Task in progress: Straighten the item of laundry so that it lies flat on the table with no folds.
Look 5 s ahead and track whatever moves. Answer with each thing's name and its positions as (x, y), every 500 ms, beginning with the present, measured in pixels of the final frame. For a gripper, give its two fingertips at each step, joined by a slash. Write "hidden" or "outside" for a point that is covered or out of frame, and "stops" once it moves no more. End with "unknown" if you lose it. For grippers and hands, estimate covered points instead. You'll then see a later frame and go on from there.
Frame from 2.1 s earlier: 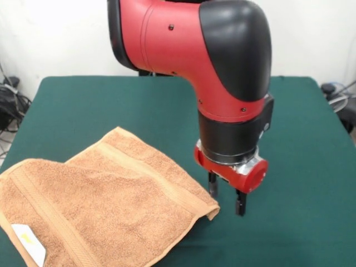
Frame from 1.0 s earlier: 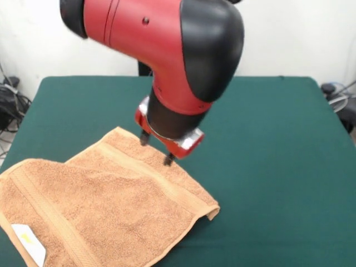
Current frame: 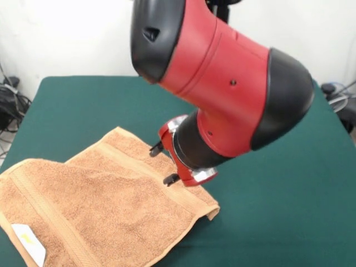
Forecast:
gripper: (162, 180)/(151, 159) (163, 174)/(152, 153) (173, 162)/(160, 138) (193, 156)/(179, 132) (207, 175)/(191, 152) (218, 189)/(201, 166) (211, 187)/(195, 164) (187, 177)/(174, 155) (185, 169)/(172, 147) (183, 162)/(171, 140) (184, 156)/(171, 133)

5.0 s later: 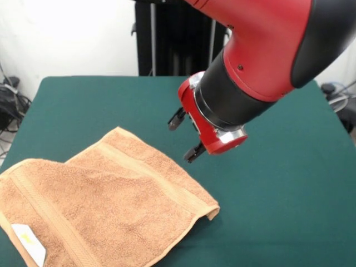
gripper: (184, 156)/(171, 133) (184, 154)/(171, 130) (186, 157)/(172, 134) (190, 158)/(176, 134) (199, 165)/(184, 142) (209, 185)/(195, 161) (213, 201)/(199, 179) (213, 225)/(199, 202) (205, 242)/(191, 218) (199, 237)/(185, 214) (202, 217)/(190, 193)

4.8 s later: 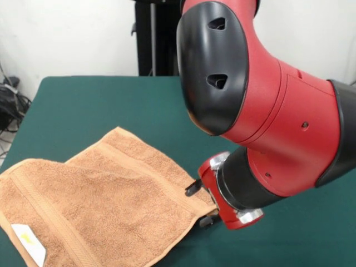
gripper: (200, 227)/(187, 204) (202, 214)/(190, 191) (203, 215)/(191, 192) (206, 222)/(193, 200) (203, 231)/(191, 210) (201, 235)/(188, 214) (198, 234)/(186, 212) (198, 230)/(186, 208) (198, 227)/(186, 205) (192, 215)/(192, 215) (193, 214)/(193, 214)

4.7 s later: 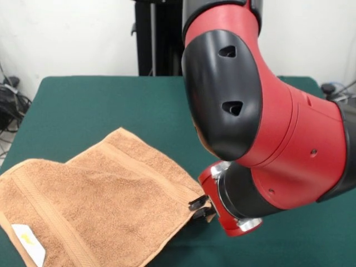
orange towel: (103, 205) (104, 203) (111, 200) (135, 197) (152, 195) (153, 197) (151, 195) (172, 192) (185, 193) (186, 196) (189, 197)
gripper: (193, 214)/(193, 214) (194, 212)/(194, 212) (196, 193)/(196, 193) (213, 145)/(213, 145) (219, 116)/(219, 116) (212, 126)/(212, 126) (202, 115)/(202, 115) (232, 109)/(232, 109) (251, 123)/(251, 123) (254, 148)/(254, 148) (263, 152)/(263, 152)

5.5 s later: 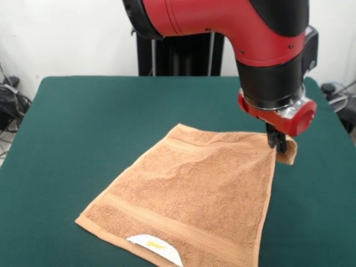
orange towel: (192, 196) (197, 196) (195, 197) (195, 197) (195, 197) (197, 197) (200, 199) stops
gripper: (277, 150)/(277, 150) (284, 148)/(284, 148) (278, 147)/(278, 147) (275, 147)/(275, 147) (275, 149)/(275, 149) (276, 153)/(276, 153) (298, 157)/(275, 147) (305, 156)/(282, 146) (269, 167)/(246, 158) (166, 143)/(143, 140) (132, 127)/(107, 127)

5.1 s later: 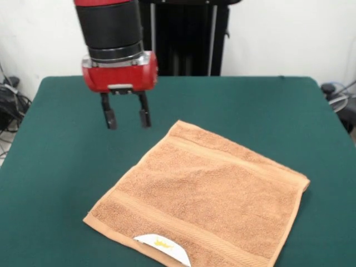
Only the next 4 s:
gripper: (136, 126)/(112, 127) (167, 127)/(142, 129) (171, 126)/(146, 129) (171, 126)/(147, 129) (173, 126)/(148, 129) (180, 129)/(155, 132) (185, 127)/(160, 130) (186, 117)/(160, 119) (174, 110)/(147, 111)

